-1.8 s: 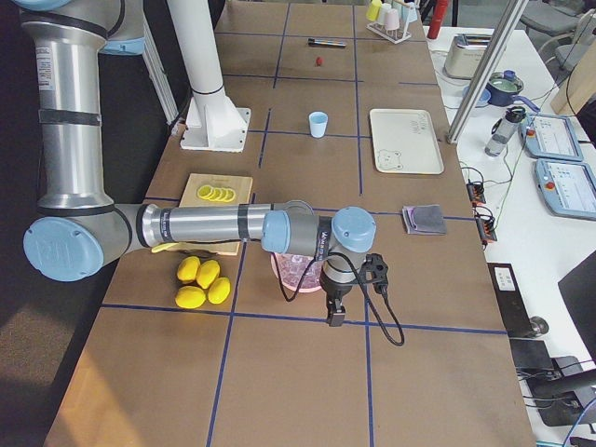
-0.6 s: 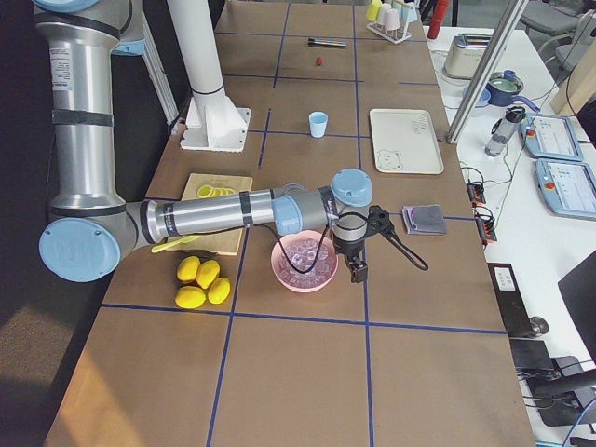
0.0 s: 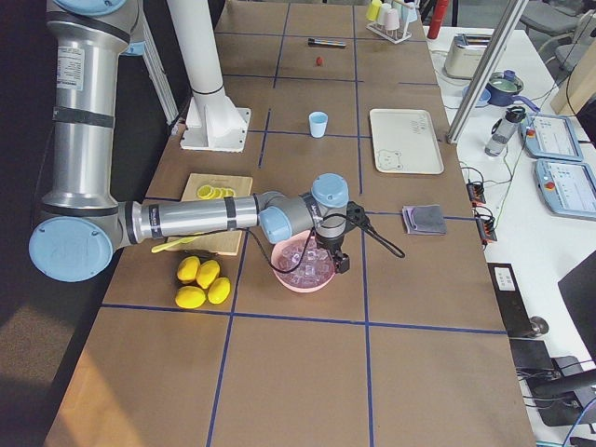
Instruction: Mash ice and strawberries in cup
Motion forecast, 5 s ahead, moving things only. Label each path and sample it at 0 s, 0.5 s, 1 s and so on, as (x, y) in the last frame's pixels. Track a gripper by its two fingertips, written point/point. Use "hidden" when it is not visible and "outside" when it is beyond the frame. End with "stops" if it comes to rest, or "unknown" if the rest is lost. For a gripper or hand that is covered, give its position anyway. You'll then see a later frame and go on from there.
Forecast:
clear ice cube: (311, 255) (311, 255) (311, 255) (311, 255) (311, 255) (321, 236) (339, 199) (340, 161) (327, 122) (321, 115) (318, 113)
robot's right gripper: (319, 247)/(336, 269) (312, 237)/(327, 258) (305, 243)/(319, 264) (304, 247)/(316, 266) (307, 253)/(313, 262) (313, 246)/(318, 254) (337, 211)/(341, 218) (343, 158)/(346, 164) (327, 120)/(328, 125) (318, 107)/(319, 111) (316, 111)/(317, 115)

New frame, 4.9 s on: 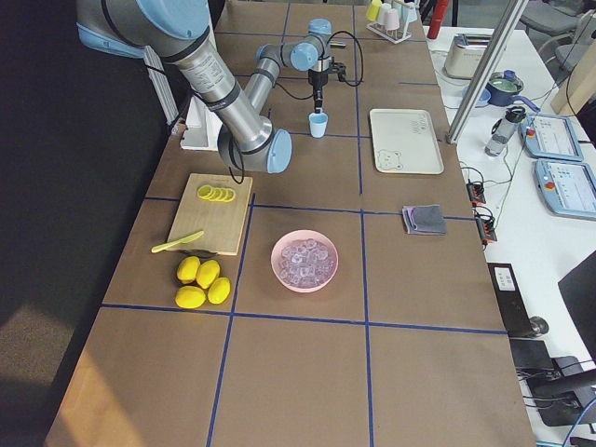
robot's right gripper: (316, 110)/(317, 114) (316, 106)/(318, 118) (326, 116)/(330, 130) (319, 147)/(329, 163) (316, 182)/(332, 199) (301, 211)/(319, 229) (289, 232)/(306, 250) (287, 242)/(303, 259) (288, 246)/(302, 262) (289, 248)/(301, 262) (290, 253)/(299, 264)

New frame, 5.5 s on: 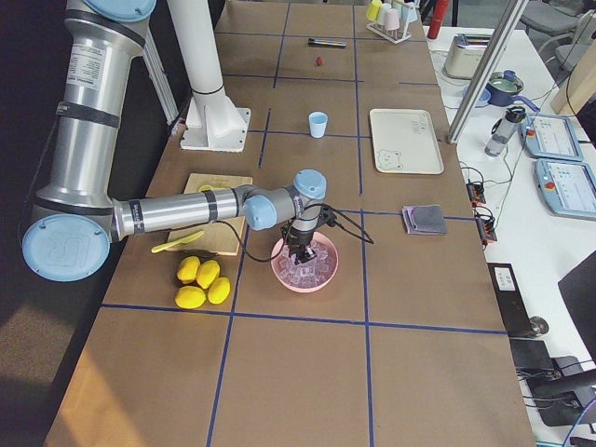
clear ice cube: (294, 259) (304, 248) (314, 238) (324, 225) (334, 206) (338, 187) (337, 167) (336, 146) (330, 131) (321, 117) hidden
robot's right gripper: (290, 255)/(298, 264) (294, 255)/(299, 261) (307, 241)/(312, 246) (323, 222)/(328, 228) (334, 203)/(339, 209) (338, 178)/(341, 184) (337, 151)/(339, 157) (332, 133)/(334, 138) (323, 118)/(325, 122) (319, 112)/(320, 116) (316, 114)/(316, 118)

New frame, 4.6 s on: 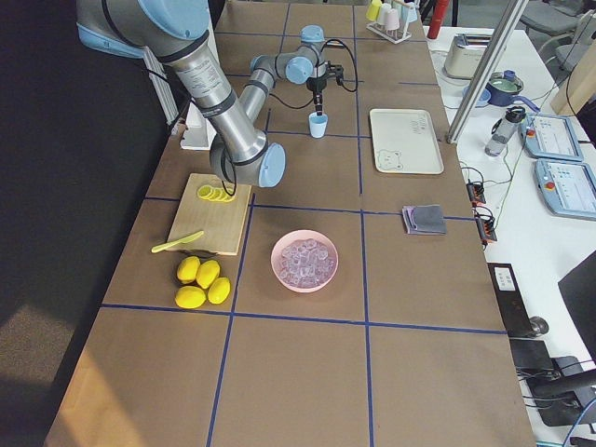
robot's right gripper: (319, 111)/(319, 116) (315, 114)/(315, 119) (315, 108)/(317, 120) (330, 117)/(333, 131) (335, 144)/(344, 160) (336, 184)/(349, 203) (314, 226)/(328, 247) (305, 254)/(318, 275) (302, 257)/(314, 277) (298, 264)/(307, 281) (298, 268)/(304, 278)

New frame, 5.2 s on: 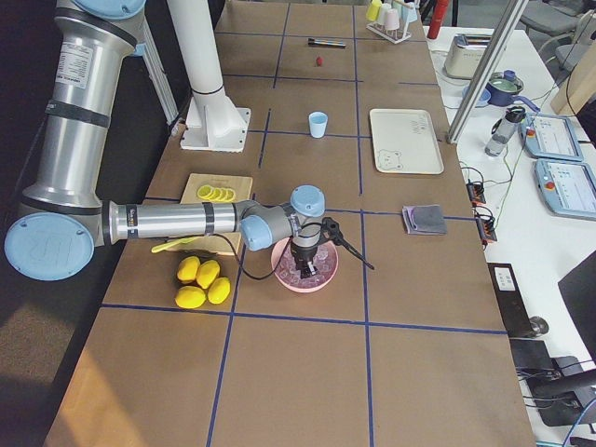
clear ice cube: (301, 273) (313, 238) (325, 203) (337, 168) (330, 149) (322, 132) (313, 114) hidden hidden hidden hidden
robot's right gripper: (300, 269)/(304, 275) (306, 259)/(310, 266) (327, 215)/(330, 222) (336, 159)/(338, 164) (328, 121)/(328, 126) (318, 106)/(318, 110) (312, 110)/(312, 114) (312, 106)/(312, 115) (330, 103)/(330, 117) (357, 137)/(364, 154) (360, 200)/(373, 222)

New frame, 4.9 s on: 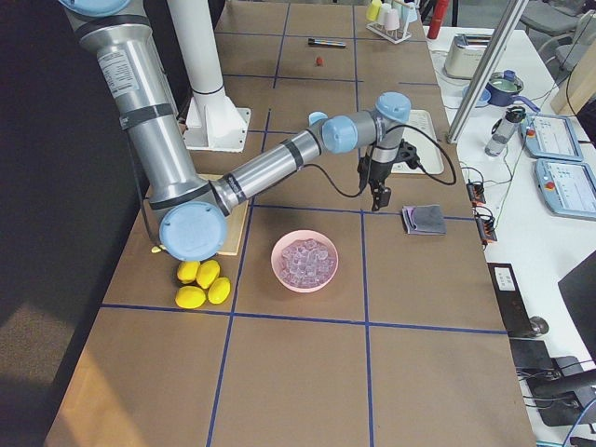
robot's left gripper: outside/(334, 4) outside/(337, 4) (344, 1)/(338, 8) (336, 19)/(333, 27) (325, 39)/(323, 47) (319, 52)/(316, 61) (319, 55)/(316, 64) (320, 57)/(317, 66) (319, 61)/(318, 66) (320, 59)/(319, 62) (324, 60)/(324, 63)
robot's right gripper: (363, 185)/(374, 206) (338, 257)/(349, 287) (305, 287)/(309, 320) (302, 287)/(305, 320) stops

